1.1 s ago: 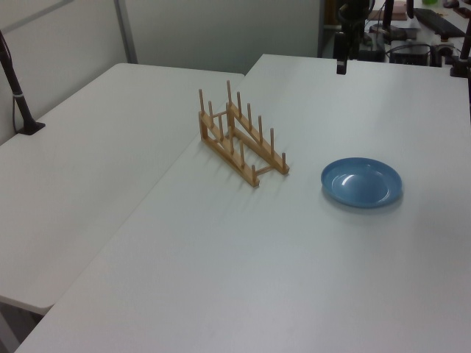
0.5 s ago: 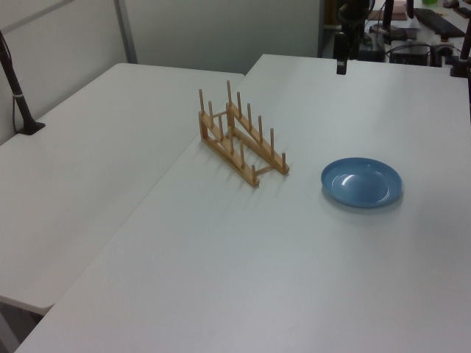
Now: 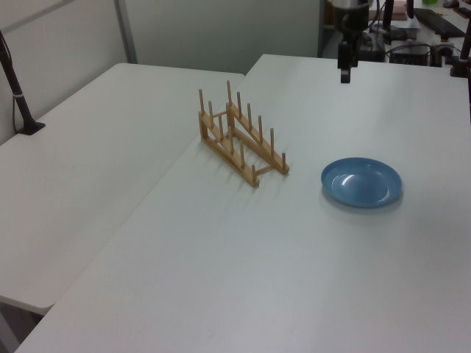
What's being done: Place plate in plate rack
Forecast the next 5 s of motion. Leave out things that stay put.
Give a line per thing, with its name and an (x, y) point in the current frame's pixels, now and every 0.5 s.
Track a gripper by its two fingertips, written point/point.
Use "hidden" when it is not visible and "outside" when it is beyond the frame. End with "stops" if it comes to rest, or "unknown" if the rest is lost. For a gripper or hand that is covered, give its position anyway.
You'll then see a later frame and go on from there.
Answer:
blue plate: (361, 182) (361, 182) (361, 182) (363, 184) (346, 174) (304, 134) (250, 88) (232, 58) (234, 73) (234, 85) (234, 93)
gripper: (353, 69)/(346, 84) (346, 107)/(351, 122) (351, 149)/(357, 161) (354, 162)/(355, 163) (340, 148)/(341, 149) (309, 107)/(309, 108) (274, 69)/(273, 70) (258, 38)/(257, 38) (258, 56)/(258, 57) (257, 62)/(256, 63) (254, 68)/(254, 69)

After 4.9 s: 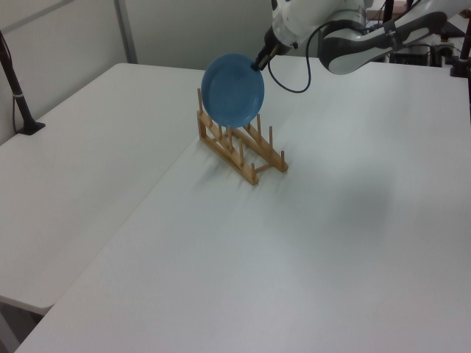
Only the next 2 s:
blue plate: (233, 90) (238, 107) stops
gripper: (255, 67)/(254, 68) (255, 68)/(250, 76) (260, 60)/(245, 80) (274, 69)/(255, 87) (314, 73)/(300, 90)

